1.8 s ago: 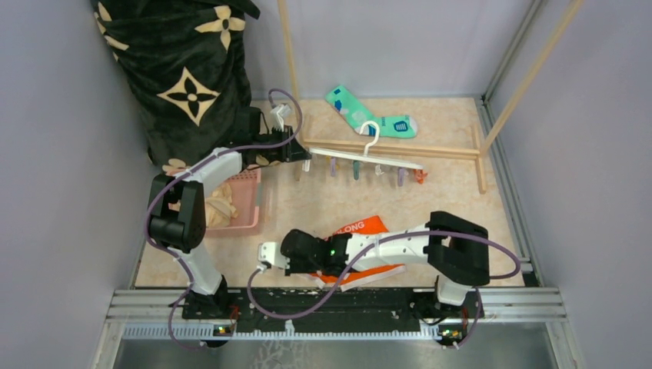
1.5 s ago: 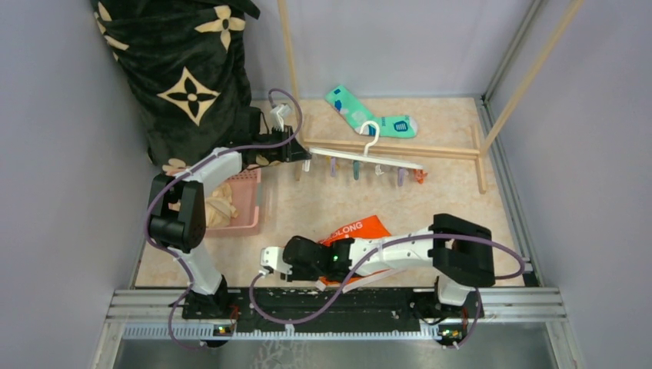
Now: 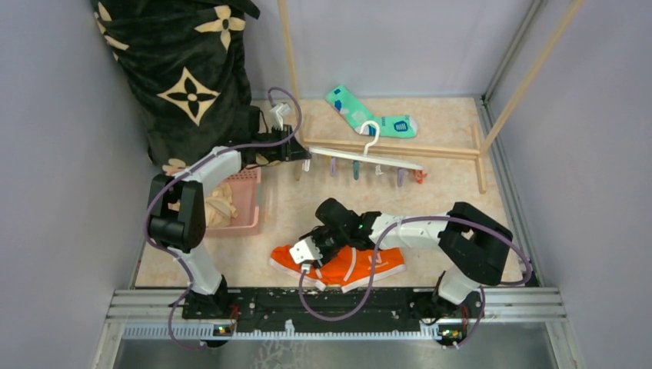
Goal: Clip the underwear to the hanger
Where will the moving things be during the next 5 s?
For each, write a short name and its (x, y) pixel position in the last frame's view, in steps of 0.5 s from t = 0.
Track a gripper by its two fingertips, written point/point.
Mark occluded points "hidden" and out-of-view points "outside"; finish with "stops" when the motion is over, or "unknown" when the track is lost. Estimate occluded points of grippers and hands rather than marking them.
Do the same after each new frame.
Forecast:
orange underwear: (339, 263) (339, 261) (338, 259) (339, 254) (341, 245) (344, 236) stops
robot's left gripper: (308, 155)/(310, 155) (308, 155)/(310, 155) (309, 154)/(310, 154) (313, 154)/(314, 154) (317, 160)/(318, 161) (315, 160)/(316, 162) (314, 160)/(315, 161) (318, 164)/(319, 165) stops
robot's right gripper: (312, 257)/(306, 245) (309, 251)/(307, 247) (307, 240)/(307, 240) (311, 223)/(311, 223) (318, 211)/(318, 211) (323, 202)/(323, 201) (333, 221)/(333, 220) (321, 220)/(321, 219) (324, 251)/(326, 242) (314, 244)/(321, 222) (308, 245)/(319, 219)

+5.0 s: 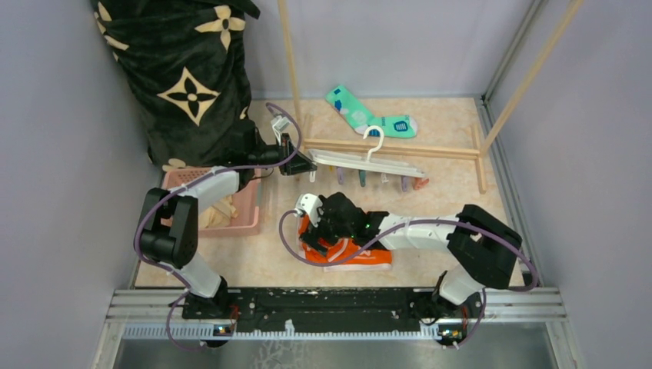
robot's right gripper: (308, 245)/(319, 220) (300, 236)/(309, 218) (303, 235)/(310, 223) (298, 229)/(299, 228) (294, 231)/(308, 207) (316, 239)/(329, 215) (311, 242)/(320, 221) (311, 240)/(319, 220) (316, 240)/(321, 228) (314, 239)/(320, 226) (314, 233)/(315, 230)

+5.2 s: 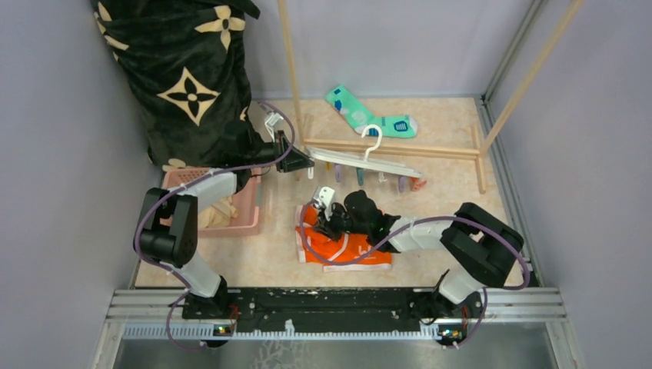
white clip hanger: (366, 163) (366, 172) (365, 175) (365, 178) (365, 178) (369, 175) (370, 175) (370, 178) (371, 180) stops
robot's left gripper: (312, 161)/(313, 162) (315, 173)/(315, 175) (316, 180)/(315, 182) (315, 187)/(314, 189) (315, 185)/(314, 187) (320, 174)/(320, 177) (320, 163)/(322, 166) (321, 168)/(323, 171) (325, 183)/(325, 185) (325, 187)/(325, 190) (325, 189)/(324, 192)
robot's right gripper: (312, 228)/(312, 227) (314, 213)/(315, 212) (315, 207)/(315, 207) (315, 208)/(316, 208) (313, 209)/(313, 209) (312, 211)/(313, 210) (312, 211)/(313, 210) (312, 212)/(312, 211) (317, 206)/(317, 205) stops

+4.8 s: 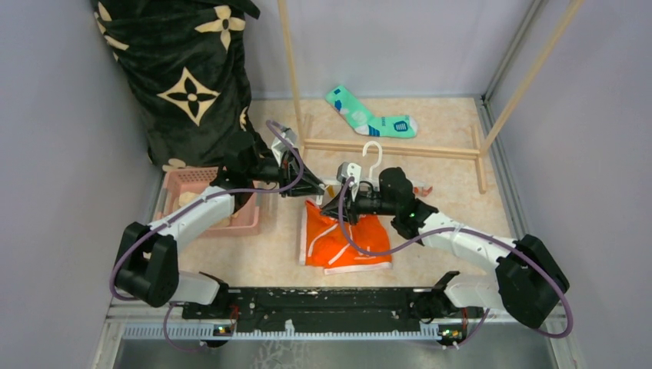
white clip hanger: (371, 184) (371, 187) (371, 187) (371, 187) (372, 188) (372, 188) (373, 187) (373, 186) (363, 179) (358, 177) (358, 177)
robot's left gripper: (325, 188)/(324, 191) (325, 190)/(325, 194) (325, 191)/(325, 194) (325, 191)/(325, 194) (325, 192)/(324, 195) (325, 194)/(324, 197) (325, 193)/(324, 199) (327, 186)/(322, 207) (313, 167)/(320, 187) (293, 157)/(311, 171) (307, 151)/(325, 159)
robot's right gripper: (320, 211)/(320, 210) (319, 208)/(319, 207) (319, 206)/(320, 206) (321, 208)/(321, 207) (322, 205)/(322, 205) (323, 205)/(323, 205) (323, 205)/(323, 204) (323, 202)/(323, 201) (319, 202)/(320, 200) (319, 198)/(331, 183) (372, 169)/(389, 168)

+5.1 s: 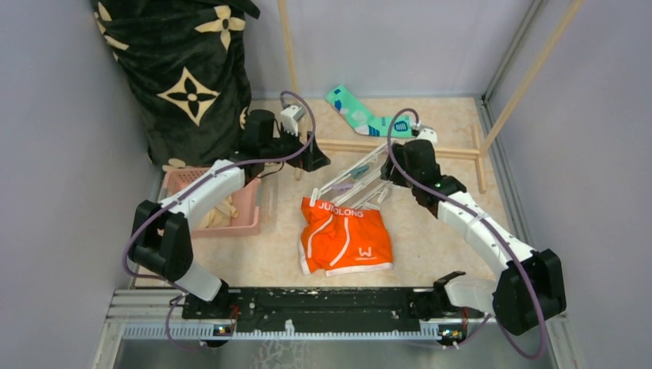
white clip hanger: (358, 177) (358, 177) (358, 177) (358, 177) (359, 180) (361, 183) (361, 182) (361, 182) (357, 175) (349, 168) (341, 166)
robot's left gripper: (311, 153)/(329, 161) (313, 156)/(331, 164) (312, 158)/(330, 166) (312, 159)/(330, 167) (313, 160)/(330, 167) (317, 160)/(333, 166) (314, 172)/(331, 177) (332, 165)/(340, 168) (337, 156)/(337, 156) (332, 146)/(332, 146) (327, 144)/(327, 144)
robot's right gripper: (382, 168)/(400, 172) (386, 176)/(397, 186) (383, 165)/(392, 176) (381, 164)/(387, 171) (383, 166)/(386, 170) (381, 161)/(383, 165) (382, 154)/(383, 156) (381, 155)/(382, 157) (382, 155)/(385, 159) (384, 173)/(390, 180) (379, 190)/(392, 194)

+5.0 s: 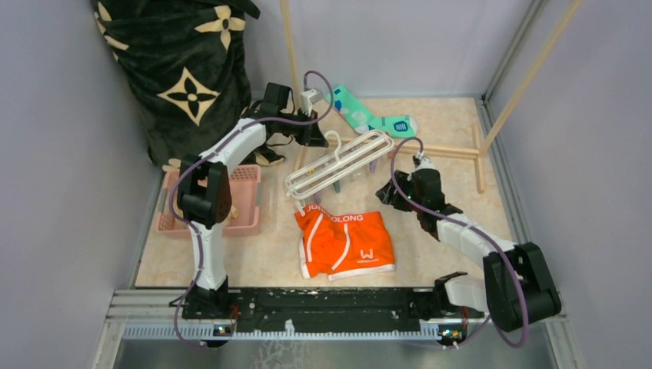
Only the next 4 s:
orange underwear: (345, 243) (346, 242) (346, 239) (356, 234) (354, 226) stops
robot's left gripper: (327, 144)/(327, 144) (324, 146)/(324, 146) (321, 149)/(321, 149) (321, 155)/(321, 155) (331, 146)/(331, 146) (327, 151)/(327, 151) (335, 152)/(335, 152) (331, 144)/(337, 155) (302, 162)/(315, 170)
robot's right gripper: (377, 193)/(390, 197) (371, 215)/(382, 216) (386, 212)/(387, 212) (396, 201)/(397, 201) (385, 188)/(386, 188) (393, 187)/(393, 187) (395, 187)/(395, 187) (394, 167)/(409, 166) (395, 138)/(408, 138)

